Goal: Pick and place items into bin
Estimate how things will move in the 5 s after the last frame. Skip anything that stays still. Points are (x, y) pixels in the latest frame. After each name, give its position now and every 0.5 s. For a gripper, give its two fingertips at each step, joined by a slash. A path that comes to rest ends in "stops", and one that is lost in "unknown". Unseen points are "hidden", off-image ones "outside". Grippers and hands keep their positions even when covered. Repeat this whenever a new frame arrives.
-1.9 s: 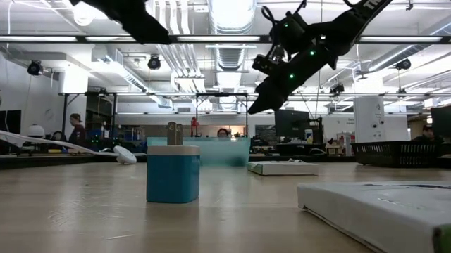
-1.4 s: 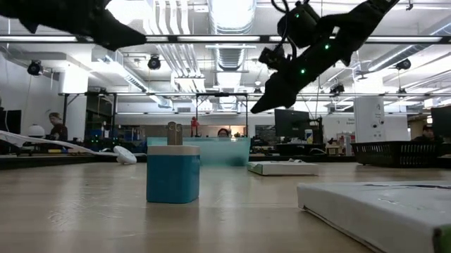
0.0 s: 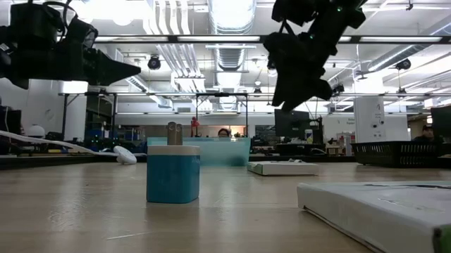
white and green flat box: (283, 168) (283, 168) (283, 168) (283, 168) (285, 169) (297, 157) (327, 125) (362, 110) (380, 113) (395, 117) (396, 126)
robot's right gripper: (275, 108)/(281, 113) (290, 126)/(304, 132) (283, 153)/(301, 157) (289, 165)/(305, 167) (298, 173)/(305, 174) (311, 167)/(311, 167) (344, 123)/(344, 123) (375, 107)/(375, 107) (394, 103)/(394, 103) (401, 109)/(402, 109) (398, 121)/(399, 120)

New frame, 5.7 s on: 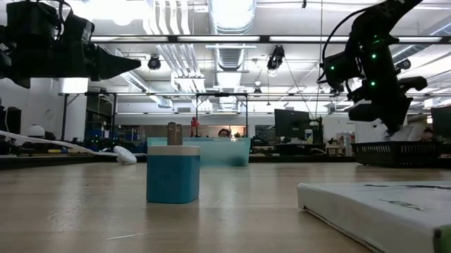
robot's right gripper: (396, 132)/(398, 130) (384, 133)/(395, 127) (333, 109)/(339, 109) (338, 18)/(332, 31) (342, 75)/(332, 85) (337, 95)/(320, 106) (328, 84)/(304, 114) (327, 83)/(304, 113) (311, 82)/(286, 105) (378, 30)/(309, 85) outside

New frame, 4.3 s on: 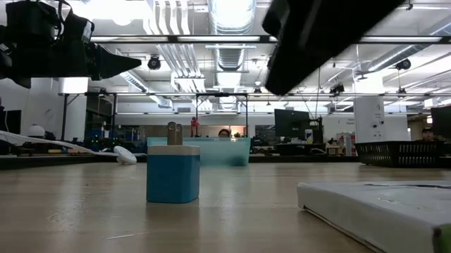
white and green flat box: (409, 209) (409, 209) (409, 209) (410, 209) (413, 208) (421, 207) (430, 205) (371, 121) (334, 80) (331, 81) (351, 84)
robot's right gripper: (309, 61)/(274, 92) outside outside/(449, 175) outside/(448, 189) outside outside outside (368, 103)/(368, 103) (293, 77)/(293, 77) (302, 75)/(302, 75) (329, 84)/(329, 84)

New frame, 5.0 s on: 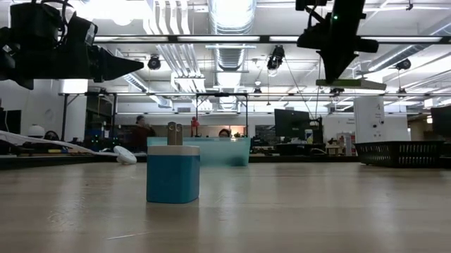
white and green flat box: (351, 84) (352, 85) (353, 85) (361, 92) (377, 109) (395, 129) (394, 138) (392, 143) hidden hidden hidden
robot's right gripper: (329, 84)/(329, 84) (331, 85)/(331, 85) (331, 84)/(331, 84) (337, 89)/(337, 89) (363, 115)/(363, 115) (369, 132)/(369, 132) (371, 136)/(371, 136) (369, 138)/(375, 137) (341, 128)/(350, 129) (303, 78)/(305, 81) (280, 48)/(281, 60)

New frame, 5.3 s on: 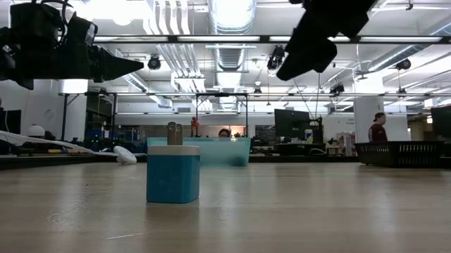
robot's right gripper: (287, 58)/(279, 79) (329, 41)/(303, 73) (433, 17)/(373, 69) outside/(428, 82) outside outside outside outside outside outside outside

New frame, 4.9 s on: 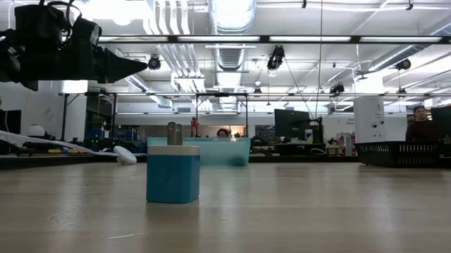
robot's right gripper: outside outside outside outside outside outside outside (395, 30)/(378, 46) (255, 99)/(264, 106) (169, 154)/(201, 150) (147, 158)/(181, 156)

